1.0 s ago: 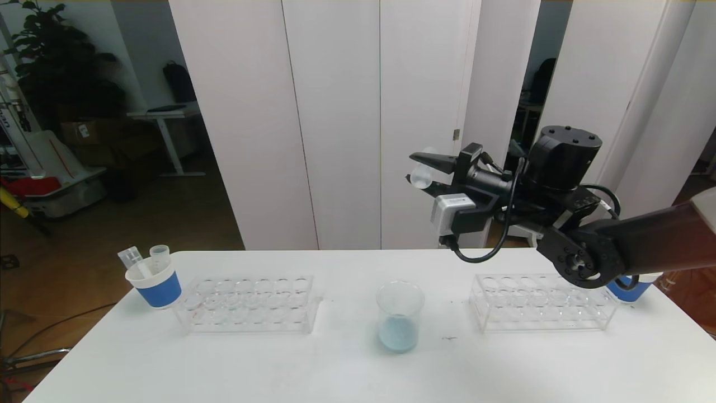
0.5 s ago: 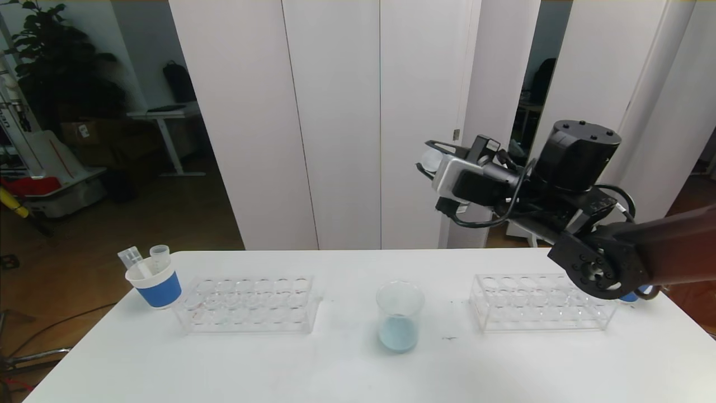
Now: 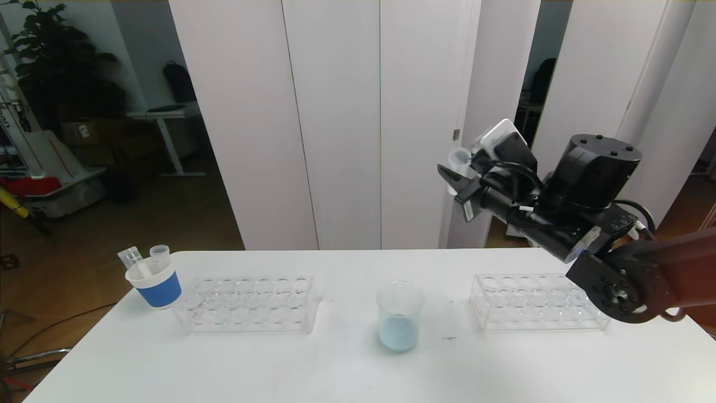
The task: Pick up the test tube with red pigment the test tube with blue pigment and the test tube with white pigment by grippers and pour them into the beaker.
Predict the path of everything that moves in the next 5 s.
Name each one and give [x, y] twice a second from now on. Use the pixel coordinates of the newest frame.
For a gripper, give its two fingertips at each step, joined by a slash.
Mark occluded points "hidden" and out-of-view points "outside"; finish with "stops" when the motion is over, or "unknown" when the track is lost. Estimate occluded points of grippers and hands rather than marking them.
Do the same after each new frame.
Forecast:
clear plastic test tube: [458, 170] [494, 179] [530, 188] [571, 196] [672, 176] [703, 195] [676, 219] [662, 234] [650, 248] [641, 259] [642, 259]
right gripper: [437, 167]/[461, 161] [475, 173]/[497, 170] [513, 178]/[533, 179] [555, 182]/[574, 186] [657, 161]/[675, 168] [695, 176]/[712, 183] [663, 204]/[680, 209] [649, 220]/[666, 224] [639, 234]/[655, 238] [630, 245]/[647, 249] [632, 245]/[650, 249]

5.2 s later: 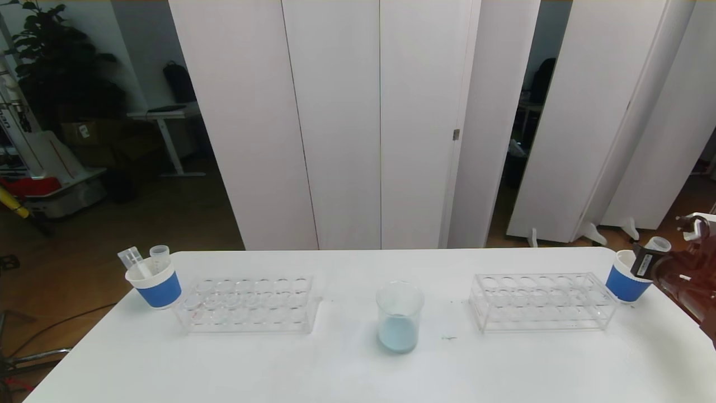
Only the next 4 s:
right gripper: [632, 245]/[651, 250] [619, 243]/[663, 250] [635, 221]/[678, 229] [659, 189]/[699, 198] outside outside outside outside outside

